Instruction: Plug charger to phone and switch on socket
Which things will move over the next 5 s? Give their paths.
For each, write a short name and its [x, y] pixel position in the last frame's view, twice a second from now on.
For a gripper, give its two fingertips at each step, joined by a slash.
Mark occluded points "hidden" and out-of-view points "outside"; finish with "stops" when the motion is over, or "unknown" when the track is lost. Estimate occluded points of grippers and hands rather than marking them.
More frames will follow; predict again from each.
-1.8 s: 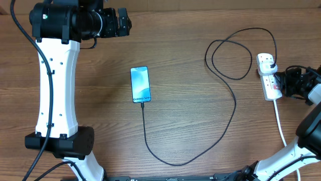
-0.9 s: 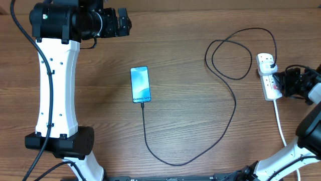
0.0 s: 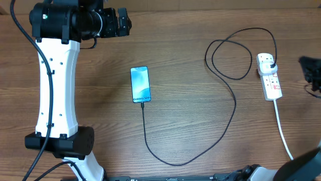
robot's right gripper: [302, 59]/[302, 59] [259, 50]/[259, 50] [230, 68]/[232, 68] [225, 91]/[255, 93] [225, 91]/[255, 93] [229, 75]/[259, 79] [229, 79]/[256, 77] [228, 95]/[253, 92] [227, 99]/[252, 95] [224, 103]/[248, 99] [224, 103]/[248, 100]

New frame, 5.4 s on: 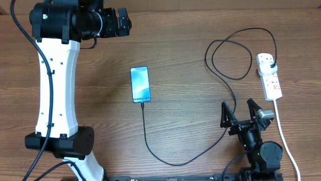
robot's left gripper: [102, 30]/[130, 25] [103, 34]/[131, 30] [85, 96]/[114, 92] [87, 132]/[113, 125] [89, 113]/[114, 109] [84, 103]/[112, 104] [86, 105]/[113, 107] stops

